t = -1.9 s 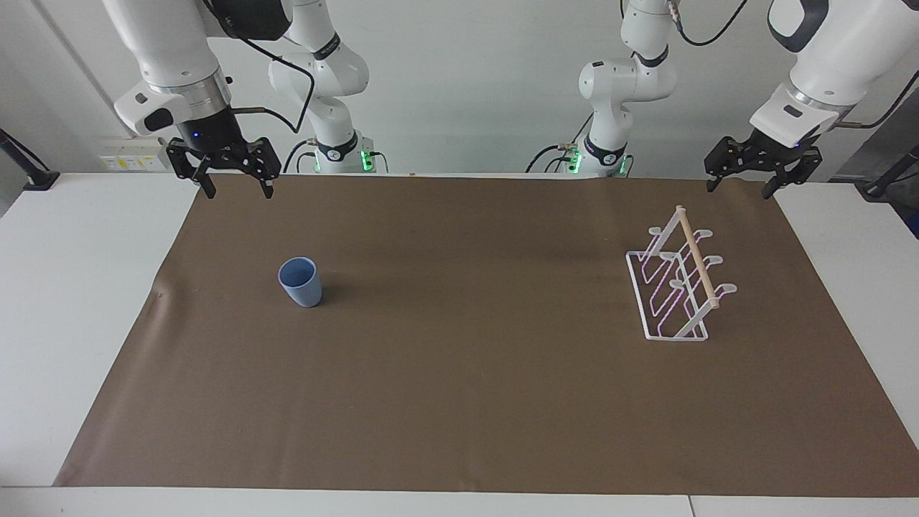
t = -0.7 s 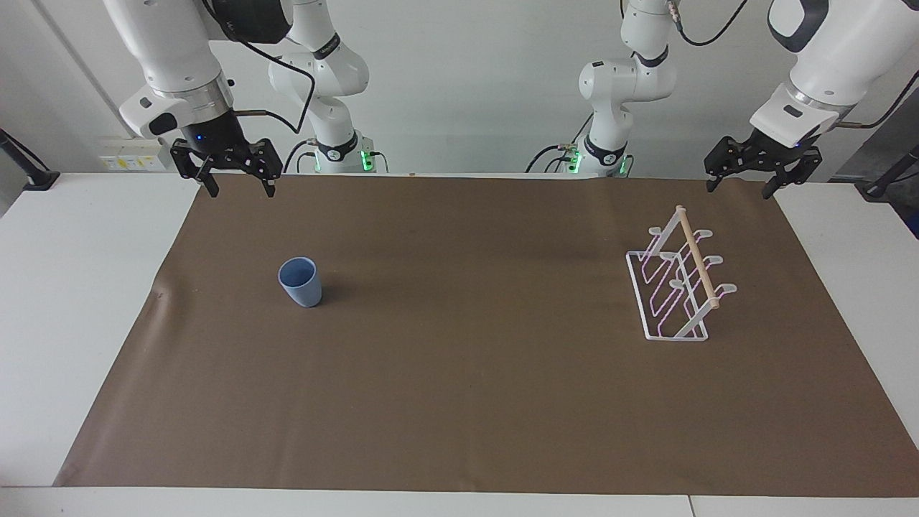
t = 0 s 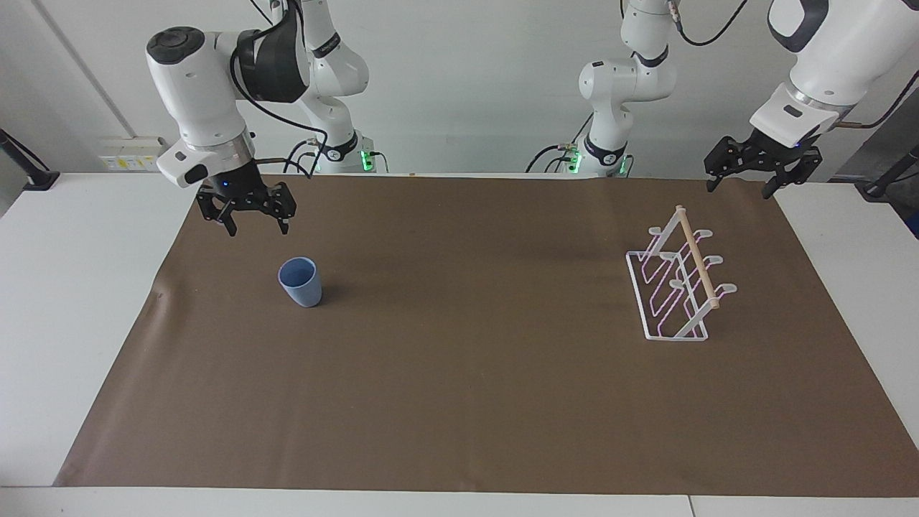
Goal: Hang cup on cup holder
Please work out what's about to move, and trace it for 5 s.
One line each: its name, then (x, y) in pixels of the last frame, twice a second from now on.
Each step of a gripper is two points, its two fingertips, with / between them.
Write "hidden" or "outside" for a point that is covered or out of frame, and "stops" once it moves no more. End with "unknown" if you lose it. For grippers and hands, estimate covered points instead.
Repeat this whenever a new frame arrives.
blue plastic cup: (300, 281) (300, 281) (300, 281) (300, 281) (300, 281) (299, 281) (299, 281) (334, 259) (372, 225) (404, 199) (431, 184)
robot's left gripper: (714, 188)/(765, 193) (714, 188)/(765, 193) (714, 188)/(765, 193) (714, 188)/(765, 193) (714, 188)/(765, 193) (714, 188)/(766, 193) (715, 191)/(766, 194) (717, 196)/(769, 198) (710, 195)/(761, 199) (681, 185)/(731, 207) (596, 173)/(635, 205)
robot's right gripper: (236, 233)/(284, 231) (242, 267)/(286, 261) (249, 282)/(291, 273) (253, 282)/(290, 274) (266, 283)/(285, 278) (279, 281)/(281, 280) (277, 281)/(278, 280) (307, 260)/(309, 260) (348, 235)/(349, 234) (381, 206)/(382, 205) (410, 196)/(410, 194)

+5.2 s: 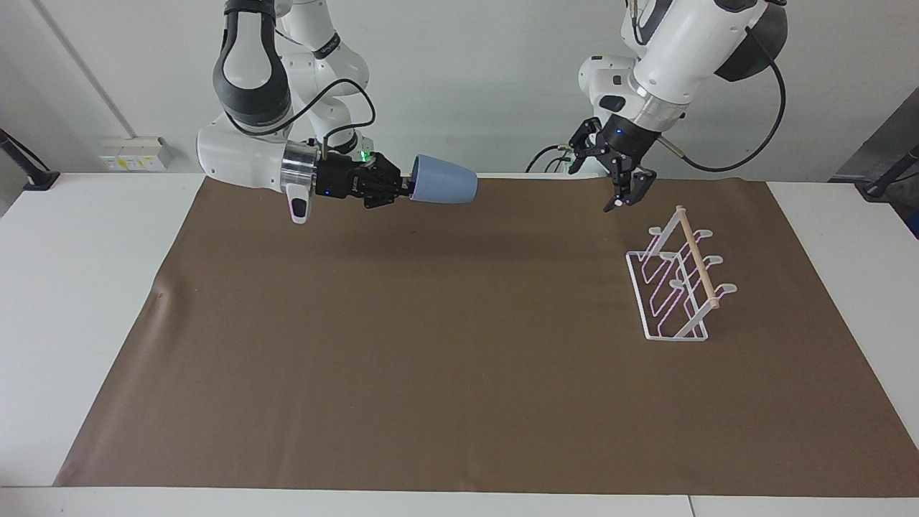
blue plastic cup: (444, 180) (462, 175) (494, 174) (502, 174) (501, 175) (506, 178) (518, 185) (551, 193) (603, 200) (645, 201) (679, 224)
robot's left gripper: (573, 174)/(605, 208) (545, 173)/(565, 209) (519, 165)/(533, 200) (504, 168)/(516, 202) (503, 177)/(513, 203) (505, 178)/(516, 204) (526, 187)/(539, 213) (579, 195)/(596, 220) (629, 192)/(647, 214) (682, 193)/(703, 212) (697, 220)/(714, 243)
robot's right gripper: (423, 192)/(423, 191) (462, 184)/(462, 183) (481, 184)/(481, 183) (479, 185)/(480, 184) (479, 185)/(479, 184) (474, 190)/(478, 183) (430, 215)/(445, 193) (365, 241)/(394, 227) (306, 245)/(351, 238) (267, 207)/(319, 200) (226, 169)/(278, 168)

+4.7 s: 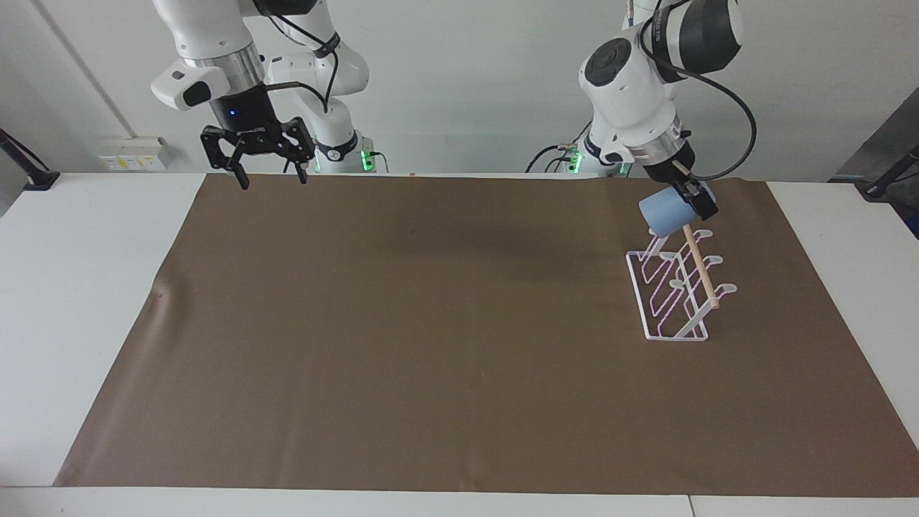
blue plastic cup: (675, 208) (683, 239) (676, 259) (688, 264) (697, 272) (674, 293) (662, 300) stops
robot's left gripper: (694, 205)/(713, 225) (705, 228)/(719, 251) (697, 248)/(708, 271) (714, 252)/(723, 275) (724, 262)/(734, 286) (718, 260)/(730, 288) (714, 256)/(727, 287) (690, 241)/(716, 268) (656, 238)/(699, 257) (676, 224)/(728, 236) (702, 199)/(755, 200)

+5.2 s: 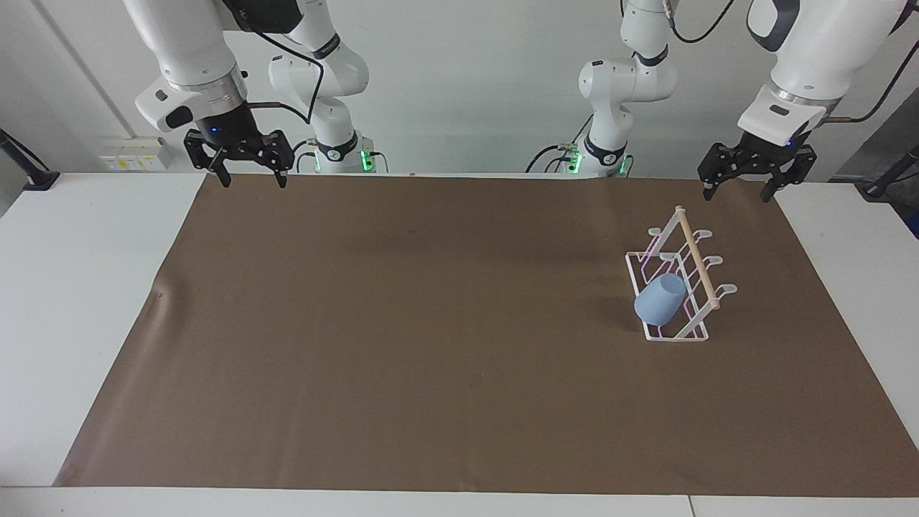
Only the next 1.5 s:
robot's left gripper: (711, 196)/(764, 197) (729, 192)/(782, 192) (729, 193)/(781, 193) unknown

